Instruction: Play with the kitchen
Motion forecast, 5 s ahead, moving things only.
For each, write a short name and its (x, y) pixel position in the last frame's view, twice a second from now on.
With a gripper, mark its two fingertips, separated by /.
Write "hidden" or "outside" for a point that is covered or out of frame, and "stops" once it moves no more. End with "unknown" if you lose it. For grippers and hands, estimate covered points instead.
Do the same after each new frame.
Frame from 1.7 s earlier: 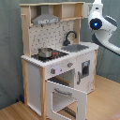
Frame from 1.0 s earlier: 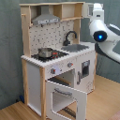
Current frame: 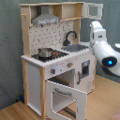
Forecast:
gripper: (91, 27)/(90, 38) (88, 39)/(87, 49) (85, 49)/(84, 59) (81, 60)/(80, 69) (74, 70)/(73, 79) (69, 76)/(67, 86) (66, 82)/(64, 92) (67, 87)/(64, 98) (69, 89)/(66, 100) (73, 90)/(71, 101) (76, 92)/(74, 103)

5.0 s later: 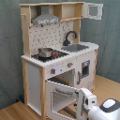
white oven door with window: (67, 104) (67, 101) (68, 99) (67, 98) (65, 96) (63, 94) (61, 93) (61, 92) stops
gripper: (76, 92)/(74, 103) (78, 87)/(77, 97) (77, 83)/(76, 93) (73, 83)/(74, 93) (69, 81)/(71, 91) (67, 76)/(69, 85) (69, 70)/(71, 79) (72, 71)/(74, 79) (72, 69)/(75, 77) (71, 66)/(75, 73) (70, 63)/(75, 70)

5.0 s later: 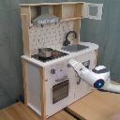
gripper: (70, 63)/(75, 70) (70, 63)/(75, 69) (69, 63)/(75, 68) (69, 61)/(74, 66) (68, 62)/(73, 68) (69, 62)/(72, 69) (69, 61)/(71, 68) (70, 64)/(70, 64) stops

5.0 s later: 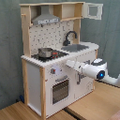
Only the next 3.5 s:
gripper: (70, 64)/(70, 64) (70, 64)/(70, 64) (70, 64)/(70, 64) (70, 64)/(70, 64) (69, 64)/(70, 64) (66, 66)/(73, 64) (66, 66)/(73, 65) (68, 66)/(76, 65)

